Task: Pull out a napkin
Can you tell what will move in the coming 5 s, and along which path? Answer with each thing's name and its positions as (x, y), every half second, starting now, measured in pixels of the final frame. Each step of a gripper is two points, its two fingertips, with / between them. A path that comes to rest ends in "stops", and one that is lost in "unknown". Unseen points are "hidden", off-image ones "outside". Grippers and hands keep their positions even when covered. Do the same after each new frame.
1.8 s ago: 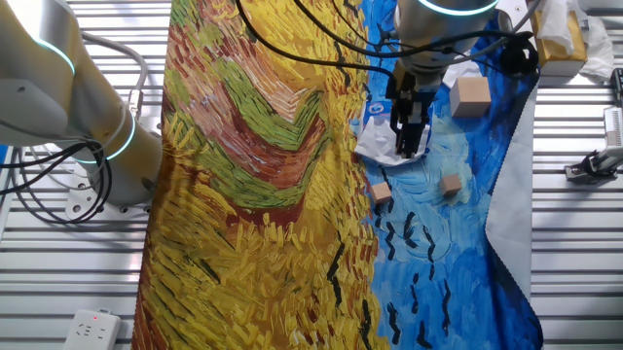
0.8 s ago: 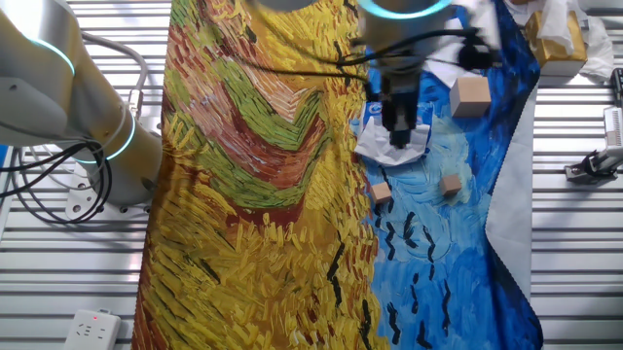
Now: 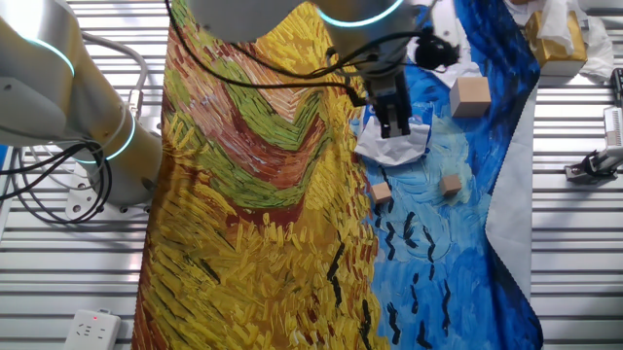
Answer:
gripper: (399, 128)/(399, 128) (399, 128)/(399, 128) (400, 128)/(400, 128) (399, 127)/(399, 127) (406, 126)/(406, 126) (420, 129)/(420, 129) (415, 130)/(415, 130) (411, 132)/(411, 132) (411, 133)/(411, 133) (416, 133)/(416, 133) (421, 133)/(421, 133)

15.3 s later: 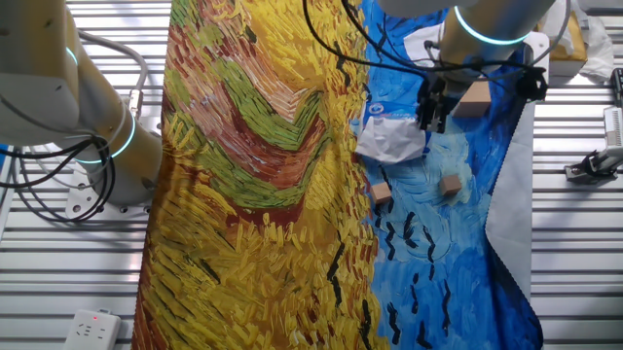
white paper napkin: (391, 139) (395, 136) (399, 131) (405, 126) (411, 120) (419, 114) (419, 109) (418, 100) (422, 95) (429, 91) (435, 90)
gripper: (419, 126)/(419, 126) (420, 120)/(420, 120) (420, 112)/(420, 112) (425, 104)/(425, 104) (429, 98)/(429, 98) (434, 93)/(434, 93) (435, 87)/(435, 87) (437, 82)/(437, 82) (441, 73)/(441, 73) (456, 60)/(456, 60) (459, 70)/(459, 70)

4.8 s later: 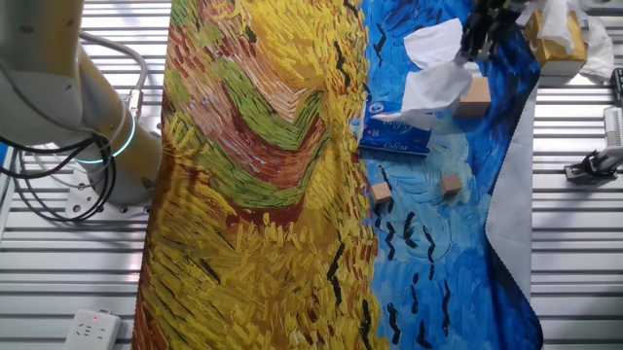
white paper napkin: (434, 88) (435, 92) (435, 93) (435, 93) (435, 93) (435, 93) (435, 93) (435, 93) (435, 93) (443, 78) (458, 56)
gripper: (457, 66)/(457, 66) (461, 69)/(461, 69) (460, 70)/(460, 70) (460, 70)/(460, 70) (460, 70)/(460, 70) (460, 70)/(460, 70) (459, 70)/(459, 70) (460, 70)/(460, 70) (460, 70)/(460, 70) (465, 57)/(465, 57) (479, 34)/(479, 34)

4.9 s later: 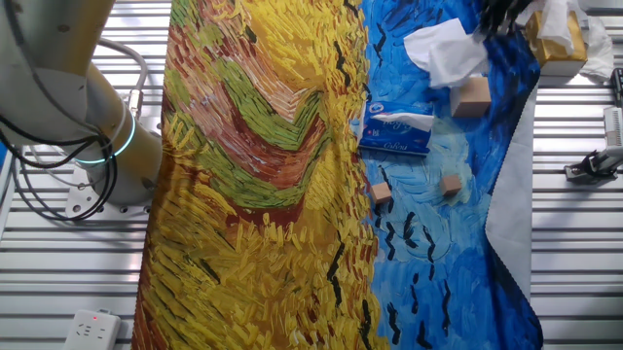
white paper napkin: (457, 59) (464, 44) stops
gripper: (476, 38)/(476, 38) (484, 26)/(484, 26) stops

